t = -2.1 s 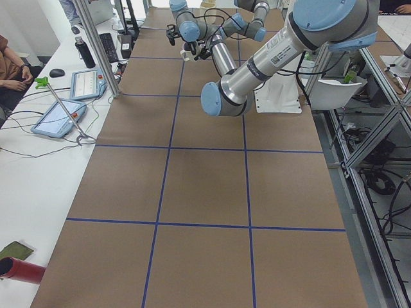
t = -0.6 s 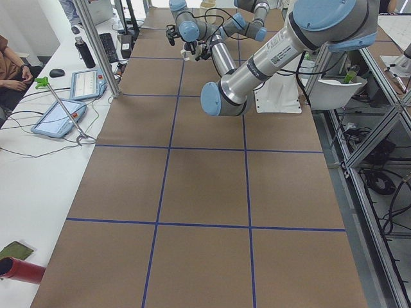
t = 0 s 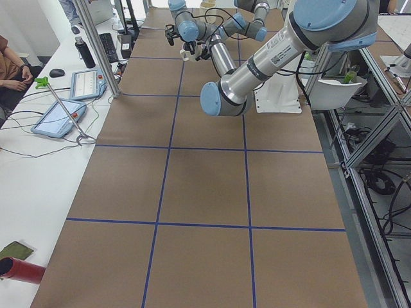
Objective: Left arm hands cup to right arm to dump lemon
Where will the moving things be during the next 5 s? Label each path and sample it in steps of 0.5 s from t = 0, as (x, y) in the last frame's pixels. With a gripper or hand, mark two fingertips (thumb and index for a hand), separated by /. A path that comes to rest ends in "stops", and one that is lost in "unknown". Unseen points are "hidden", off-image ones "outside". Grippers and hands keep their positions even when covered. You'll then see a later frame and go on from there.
white mug with handle: (190, 55) (185, 55) (175, 56) (164, 58) (155, 63) (160, 95) (168, 126) (181, 154) (188, 158) (194, 162) (196, 166)
seated person's left hand: (23, 83)/(27, 87) (19, 70)/(24, 74) outside outside outside outside outside outside outside outside outside
standing person's hand: outside outside outside outside (70, 23)/(68, 27) (71, 23)/(69, 27) (73, 22)/(72, 27) (77, 22)/(79, 26) (77, 25)/(78, 29) stops
robot's left gripper: (193, 55)/(193, 54) (187, 55)/(187, 55) (177, 53)/(177, 52) (164, 53)/(164, 52) (155, 65)/(155, 64) (153, 98)/(153, 98) (169, 128)/(169, 128) (180, 156)/(180, 155) (187, 166)/(187, 165) (194, 165)/(194, 165) (196, 171)/(196, 170)
robot's right gripper: (198, 63)/(194, 52) (198, 63)/(194, 52) (197, 62)/(193, 51) (189, 56)/(185, 46) (182, 45)/(179, 36) (181, 30)/(178, 22) (185, 22)/(183, 15) (189, 16)/(187, 10) stops

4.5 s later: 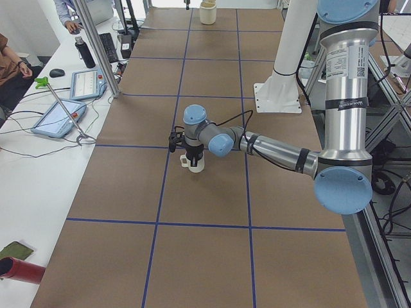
white mug with handle: (194, 162) (196, 166) (197, 170) stops
standing person's hand: (77, 27)/(77, 32) (77, 27)/(77, 32) (78, 27)/(78, 32) (78, 27)/(78, 32) (69, 24)/(71, 30) (57, 20)/(60, 27) (46, 17)/(50, 25) (48, 15)/(52, 22) (53, 16)/(57, 22) (58, 17)/(62, 22) (63, 17)/(66, 22)
robot's left gripper: (194, 165)/(194, 165) (196, 171)/(196, 170) (197, 173)/(197, 171) (196, 175)/(197, 164) (198, 168)/(201, 152) (192, 173)/(197, 157) (189, 190)/(196, 172) (189, 198)/(193, 179) (190, 207)/(193, 188) (185, 215)/(190, 194) (184, 217)/(190, 196)
robot's right gripper: (190, 14)/(188, 8) (190, 14)/(188, 8) (190, 14)/(188, 8) (191, 14)/(188, 8) (192, 13)/(189, 7) (198, 6)/(195, 1) (209, 4)/outside (212, 6)/(210, 2) stops

